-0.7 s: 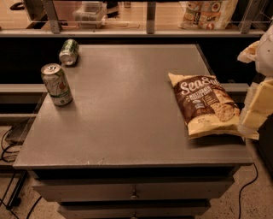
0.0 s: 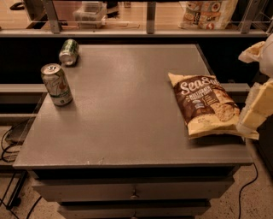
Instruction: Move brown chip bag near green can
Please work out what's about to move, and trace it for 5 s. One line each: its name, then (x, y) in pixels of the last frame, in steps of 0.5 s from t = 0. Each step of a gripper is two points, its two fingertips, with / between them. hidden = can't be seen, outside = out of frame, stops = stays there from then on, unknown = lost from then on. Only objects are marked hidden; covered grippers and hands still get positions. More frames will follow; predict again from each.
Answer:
brown chip bag: (208, 106) (208, 106) (208, 106) (208, 106) (209, 106) (206, 102) (196, 93) (165, 81) (155, 78) (155, 78) (152, 69)
robot gripper: (241, 130)/(239, 59) (230, 129)/(229, 61) (224, 129)/(223, 72) (220, 128)/(218, 85) (216, 128)/(214, 99) (210, 115)/(208, 99) (199, 96)/(198, 87) (170, 76)/(168, 68) (160, 70)/(157, 62) (160, 70)/(157, 62) (157, 61)/(155, 54)

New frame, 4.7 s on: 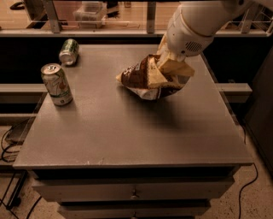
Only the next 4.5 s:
brown chip bag: (155, 77) (150, 65) (146, 53) (142, 46) (136, 50) (125, 53) (112, 51) (101, 49) (98, 51) (98, 54)
robot gripper: (160, 69)/(158, 61) (155, 57)/(154, 50) (150, 46)/(149, 39) (147, 39)/(146, 33) (140, 44)/(139, 38) (127, 48)/(126, 41) (113, 46)/(112, 40) (101, 44)/(101, 37) (98, 45)/(97, 39) (97, 53)/(97, 37)

